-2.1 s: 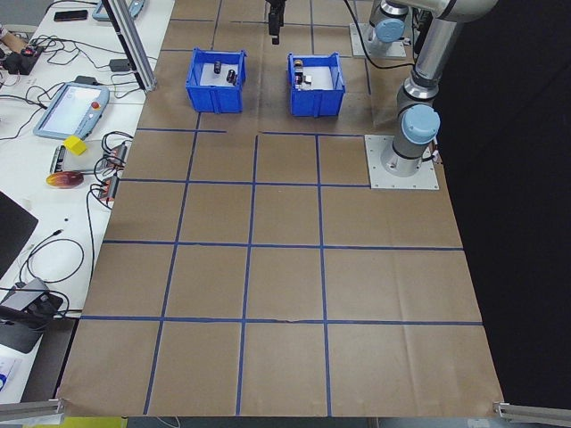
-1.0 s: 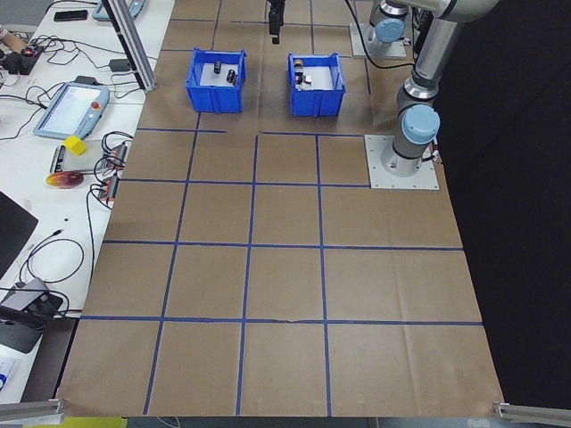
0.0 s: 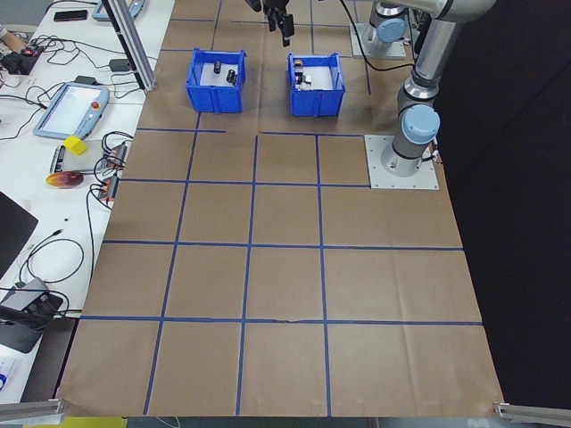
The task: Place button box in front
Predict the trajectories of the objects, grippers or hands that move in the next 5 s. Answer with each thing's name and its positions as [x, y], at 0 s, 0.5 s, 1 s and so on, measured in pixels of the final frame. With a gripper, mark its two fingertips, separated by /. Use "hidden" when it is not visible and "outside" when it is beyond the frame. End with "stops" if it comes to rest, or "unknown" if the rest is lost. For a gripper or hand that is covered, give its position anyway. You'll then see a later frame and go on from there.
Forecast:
blue bin with two black parts: [216, 81] [216, 81] [216, 81] [216, 81] [216, 81] [216, 81] [213, 78] [206, 72] [199, 51] [206, 28] [221, 16]
blue bin with colored buttons: [316, 86] [316, 86] [316, 86] [316, 86] [316, 86] [316, 86] [316, 86] [316, 86] [312, 86] [288, 89] [259, 87]
left gripper: outside outside outside [231, 44]/[255, 47] [231, 61]/[255, 64] [232, 71]/[254, 74] [232, 70]/[247, 71] [229, 60]/[235, 61] [222, 40]/[227, 41] [228, 16]/[232, 17] outside
right gripper: [286, 46]/[272, 31] [294, 50]/[295, 40] [303, 53]/[317, 49] [311, 59]/[337, 58] [323, 70]/[348, 67] [327, 75]/[351, 73] [329, 77]/[346, 75] [333, 77]/[340, 76] [332, 74]/[337, 73] [310, 75]/[315, 75] [281, 74]/[285, 74]

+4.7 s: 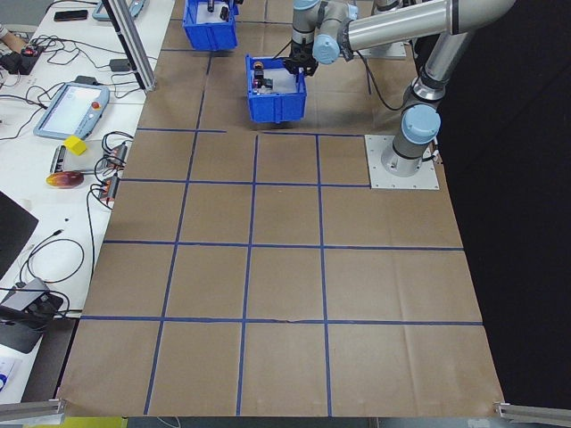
blue bin with two black parts: [211, 20] [227, 13] [243, 7] [254, 2] [263, 1] [269, 2] [275, 4] [279, 10] [283, 30] [289, 46] [295, 59]
blue bin with colored buttons: [277, 90] [248, 86] [221, 82] stops
left gripper: [232, 7]/[236, 8] outside outside outside outside outside outside outside [302, 24]/[307, 24] [308, 32]/[312, 32] [315, 43]/[319, 43]
right gripper: [299, 76]/[303, 76] [270, 73]/[274, 73] [242, 70]/[247, 70] [240, 70]/[244, 70] [239, 69]/[244, 69] [239, 69]/[244, 69] [238, 68]/[246, 69] [233, 65]/[256, 69] [240, 53]/[262, 63] [256, 52]/[272, 63] [275, 54]/[283, 64]

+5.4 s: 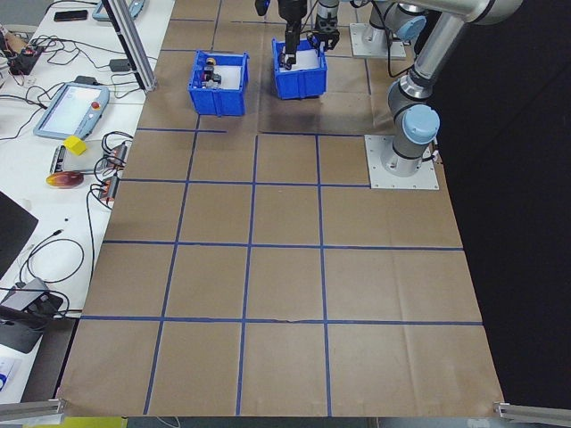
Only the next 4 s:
left gripper: [320, 51]/[325, 51] [319, 54]/[328, 54] [313, 43]/[325, 43] [306, 30]/[322, 30] [302, 22]/[320, 22] outside outside outside outside
right gripper: [289, 55]/[291, 65] [301, 49]/[303, 60] [298, 50]/[300, 61] [293, 52]/[295, 63] [289, 55]/[291, 66] [288, 57]/[289, 68] stops

